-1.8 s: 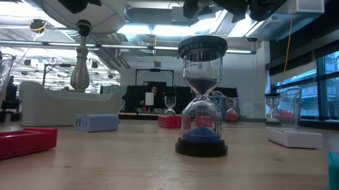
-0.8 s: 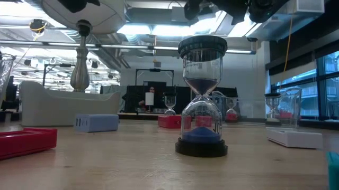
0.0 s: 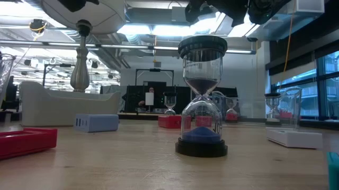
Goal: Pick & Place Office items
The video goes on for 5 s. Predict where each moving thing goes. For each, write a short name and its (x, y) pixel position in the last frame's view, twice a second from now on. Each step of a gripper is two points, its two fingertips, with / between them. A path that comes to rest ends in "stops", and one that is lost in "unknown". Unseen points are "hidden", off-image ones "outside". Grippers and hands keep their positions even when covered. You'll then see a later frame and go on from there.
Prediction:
black hourglass with orange sand: hidden hidden hidden hidden hidden (216, 56) (254, 83) (257, 102) (256, 107) (254, 108) (252, 109)
robot's left gripper: outside outside outside outside outside (139, 6)/(153, 7) (138, 18)/(152, 20) (139, 24)/(153, 28) (139, 26)/(152, 30) (139, 26)/(152, 30) (136, 27)/(149, 32)
robot's right gripper: outside outside outside outside (181, 10)/(178, 25) (217, 53)/(223, 59) (251, 75)/(260, 76) (254, 95)/(261, 93) (252, 101)/(260, 99) (250, 101)/(258, 98) (249, 95)/(258, 91)

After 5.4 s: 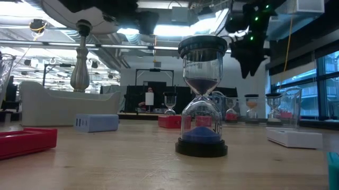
black-capped glass hourglass: (170, 107) (170, 107) (170, 107) (170, 107) (170, 107) (170, 107) (170, 107) (170, 107) (170, 107) (172, 99) (186, 82)
robot's left gripper: (141, 30)/(154, 33) (162, 65)/(171, 64) (168, 84)/(177, 88) (170, 82)/(180, 86) (149, 62)/(159, 67) (119, 73)/(131, 77) stops
robot's right gripper: (244, 77)/(251, 74) (241, 54)/(248, 54) (239, 53)/(246, 53) (230, 47)/(236, 49) (194, 55)/(197, 58) (171, 77)/(173, 76) (164, 84)/(165, 84) (165, 93)/(168, 95) (165, 101)/(169, 101) (165, 98)/(168, 100) (182, 64)/(185, 67)

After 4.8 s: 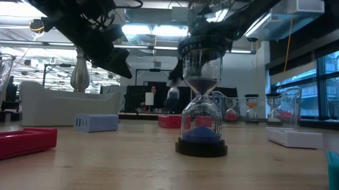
black-capped glass hourglass: (174, 88) (203, 72) (229, 82) (232, 94) (230, 105) (230, 108) stops
robot's right gripper: (169, 77)/(173, 80) (201, 64)/(204, 67) (226, 73)/(232, 74) (225, 86)/(232, 87) (221, 98)/(228, 98) (220, 99)/(229, 99) (220, 81)/(228, 81) (227, 53)/(231, 61) (244, 40)/(240, 57) (245, 5)/(241, 39) outside/(304, 33)

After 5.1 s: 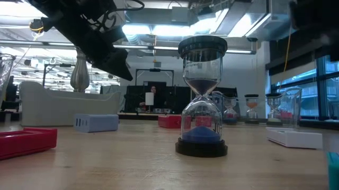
mint green hourglass: hidden hidden hidden hidden hidden hidden hidden hidden hidden (272, 62) (248, 74)
robot's left gripper: (122, 76)/(132, 79) (123, 74)/(134, 77) (122, 75)/(134, 77) (120, 77)/(134, 76) (119, 82)/(135, 79) (125, 87)/(141, 83) stops
robot's right gripper: outside outside (291, 55)/(284, 76) (285, 33)/(268, 46) outside outside outside outside outside (268, 53)/(268, 51) (249, 71)/(250, 68)

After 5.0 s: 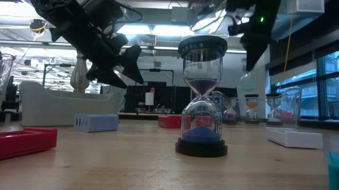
mint green hourglass: (248, 74) (251, 92) (249, 101) (247, 107) (247, 110) (252, 110) stops
robot's right gripper: (249, 71)/(250, 68) (247, 89)/(250, 86) (249, 102)/(252, 99) (244, 101)/(248, 100) (244, 101)/(248, 99) (245, 77)/(250, 75) (220, 35)/(218, 44) outside outside/(167, 18) (179, 39)/(163, 58) (190, 72)/(179, 81)

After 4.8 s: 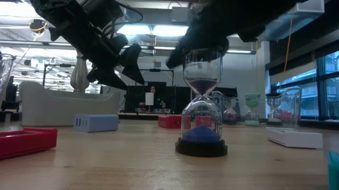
black hourglass with blue sand: (202, 97) (198, 97) (223, 71) (248, 46) (273, 60) (288, 80) (283, 96) (282, 102) (281, 106) (280, 108) (279, 109)
robot's right gripper: (187, 55)/(172, 72) (190, 72)/(180, 81) (183, 57)/(183, 75) (228, 24)/(232, 31) (274, 44)/(283, 45) (276, 69)/(287, 69) (272, 85)/(282, 85) (269, 92)/(280, 92) (269, 95)/(281, 95) (265, 94)/(278, 94) (262, 92)/(273, 90)

